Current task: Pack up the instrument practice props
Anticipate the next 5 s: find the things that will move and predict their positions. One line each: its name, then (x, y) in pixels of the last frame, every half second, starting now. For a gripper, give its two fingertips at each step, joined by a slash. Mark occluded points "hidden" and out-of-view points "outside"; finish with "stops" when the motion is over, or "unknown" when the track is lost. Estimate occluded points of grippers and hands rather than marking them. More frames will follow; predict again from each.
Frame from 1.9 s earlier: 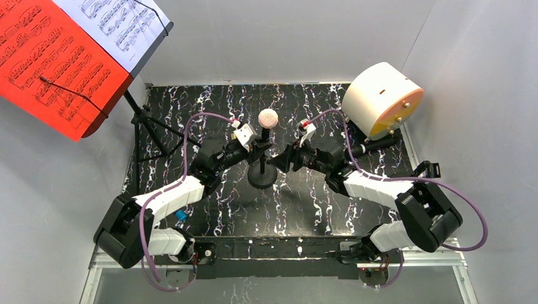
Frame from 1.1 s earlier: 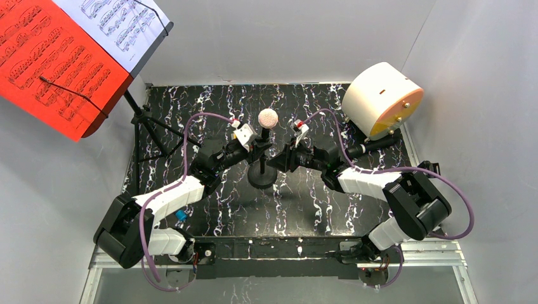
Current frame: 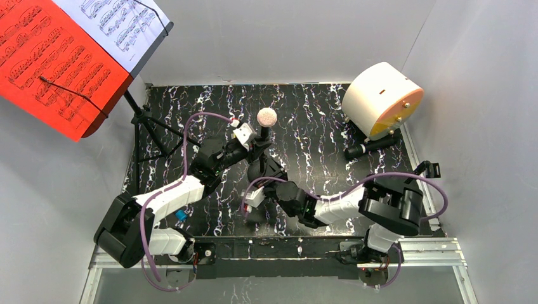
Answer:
pink microphone: (266, 118) (268, 119) (268, 120) (268, 121) (268, 124) (267, 127) (268, 138) (267, 148) stops
black round-base microphone stand: (261, 162) (264, 163) (265, 163) (265, 163) (265, 164) (265, 165) (270, 169) (271, 174) stops
left gripper: (266, 139)/(272, 144) (269, 140)/(274, 145) (269, 140)/(274, 145) (268, 140)/(272, 147) (269, 141)/(272, 148) (268, 142)/(272, 150) (252, 143)/(263, 155) (247, 148)/(260, 162) (249, 148)/(263, 163) (253, 151)/(267, 166) (261, 157)/(271, 170)
right gripper: (262, 155)/(272, 157) (266, 158)/(278, 158) (264, 155)/(281, 137) (268, 150)/(281, 125) (267, 148)/(280, 128) (266, 147)/(279, 132) (265, 153)/(276, 145) (263, 161)/(273, 155) (269, 161)/(282, 152) (278, 158)/(295, 143) (278, 156)/(292, 139)

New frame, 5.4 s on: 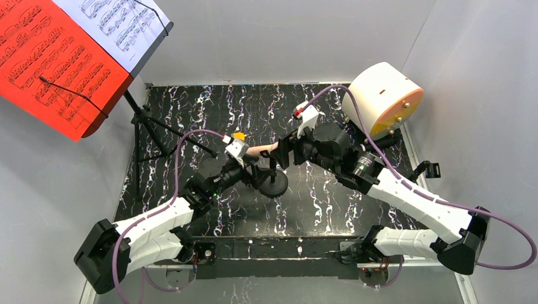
left gripper: (269, 164)/(275, 172) (271, 163)/(276, 170) (273, 160)/(277, 167) (272, 160)/(275, 167) (271, 160)/(273, 167) (270, 160)/(272, 167) (271, 158)/(273, 165) (271, 157)/(273, 164) (271, 156)/(273, 162) stops
right gripper: (271, 155)/(280, 139) (277, 162)/(287, 149) (277, 172)/(292, 159) (279, 178)/(294, 162) (278, 175)/(289, 156) (275, 166)/(281, 145) (276, 169)/(283, 146) (276, 171)/(282, 148) (275, 171)/(280, 148) (277, 173)/(283, 150) (280, 175)/(287, 153)

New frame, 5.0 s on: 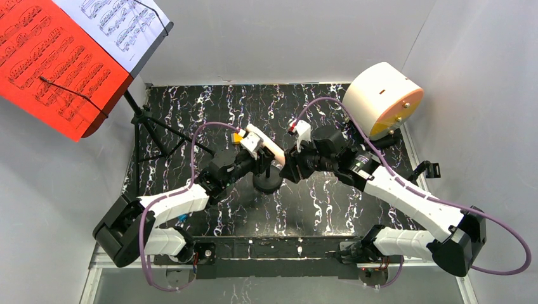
pink microphone: (273, 149) (262, 139) (261, 138) (262, 139) (264, 140) (275, 146) (297, 165) (313, 169) (332, 178) (358, 171) (375, 160)
black round-base microphone stand: (267, 170) (252, 156) (252, 156) (252, 157) (253, 158) (264, 163) (256, 156) (252, 153) stops
left gripper: (271, 152)/(273, 159) (255, 140)/(257, 147) (255, 139)/(256, 147) (256, 141)/(257, 148) (257, 143)/(259, 149) (267, 146)/(268, 153) (256, 139)/(257, 147) (251, 137)/(253, 145) (242, 134)/(248, 147) (225, 124)/(231, 147) (197, 99)/(207, 128)
right gripper: (280, 175)/(288, 153) (273, 169)/(278, 144) (269, 154)/(271, 133) (265, 152)/(268, 135) (270, 154)/(275, 140) (281, 162)/(286, 146) (301, 179)/(309, 165) (311, 183)/(323, 174) (325, 188)/(338, 187) (344, 178)/(357, 183) (362, 163)/(373, 173)

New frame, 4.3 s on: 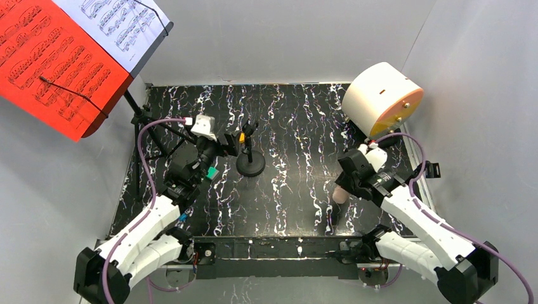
pink microphone: (352, 175) (369, 164) (380, 159) (380, 158) (377, 157) stops
left gripper: (235, 132)/(239, 153) (206, 107)/(215, 134) (193, 110)/(205, 134) (192, 118)/(204, 139) (192, 117)/(204, 139) (193, 117)/(205, 139) (197, 118)/(207, 139) stops
right gripper: (338, 182)/(351, 186) (356, 168)/(367, 176) (366, 161)/(376, 171) (366, 158)/(376, 169) (364, 152)/(375, 166) (348, 149)/(361, 166) (305, 154)/(319, 169) (267, 157)/(280, 170) (254, 149)/(259, 158) (247, 146)/(249, 154) (252, 148)/(253, 155)

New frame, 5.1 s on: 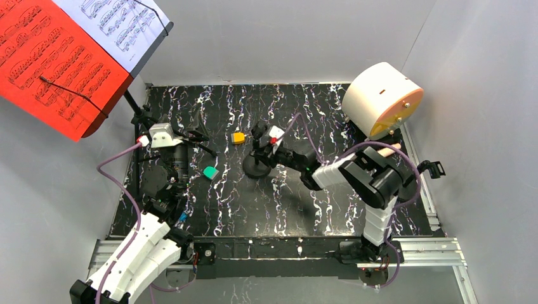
pink microphone: (374, 158) (374, 158) (374, 158) (380, 155) (385, 152) stops
black round-base microphone stand: (257, 153) (294, 164) (330, 171) (349, 174) (363, 175) (369, 173) stops
tripod music stand with red and white sheets: (94, 84) (94, 84) (94, 84) (94, 84) (94, 84) (94, 84) (94, 84) (94, 84) (94, 84) (94, 84) (109, 74)
left gripper: (200, 119)/(209, 139) (200, 119)/(210, 139) (202, 119)/(211, 139) (202, 119)/(211, 139) (202, 119)/(211, 139) (202, 119)/(211, 139) (205, 121)/(215, 140) (206, 119)/(216, 140) (197, 114)/(207, 134) (183, 113)/(192, 127) (184, 117)/(192, 127)
right gripper: (254, 149)/(255, 155) (292, 158)/(289, 165) (334, 162)/(328, 168) (354, 165)/(346, 169) (367, 165)/(358, 169) (373, 162)/(364, 167) (377, 153)/(363, 168) (375, 152)/(357, 173) (365, 163)/(352, 178) (360, 167)/(349, 181) (359, 166)/(347, 181)

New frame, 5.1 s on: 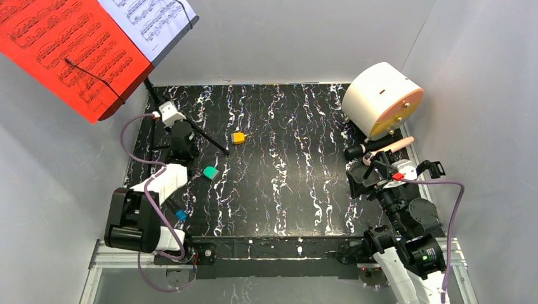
tripod music stand with red and white sheets: (112, 72) (164, 59) (217, 55) (223, 63) (215, 72) (205, 71) (195, 74) (191, 77) stops
small yellow block: (238, 138) (238, 138) (244, 142) (249, 147) stops
left gripper: (184, 118)/(192, 127) (220, 113)/(224, 128) (248, 114)/(252, 120) (251, 129)/(255, 134) (243, 142)/(247, 148) (232, 142)/(236, 149) (216, 147)/(220, 159) (207, 134)/(213, 158) (211, 100)/(203, 129) (217, 73)/(200, 105) (232, 63)/(208, 93)
right gripper: (359, 165)/(347, 181) (359, 165)/(347, 181) (357, 166)/(348, 183) (336, 166)/(349, 190) (321, 161)/(338, 182) (314, 154)/(332, 171) (310, 149)/(328, 164) (307, 134)/(325, 148) (299, 110)/(321, 127) (287, 92)/(312, 112) (266, 87)/(291, 108)

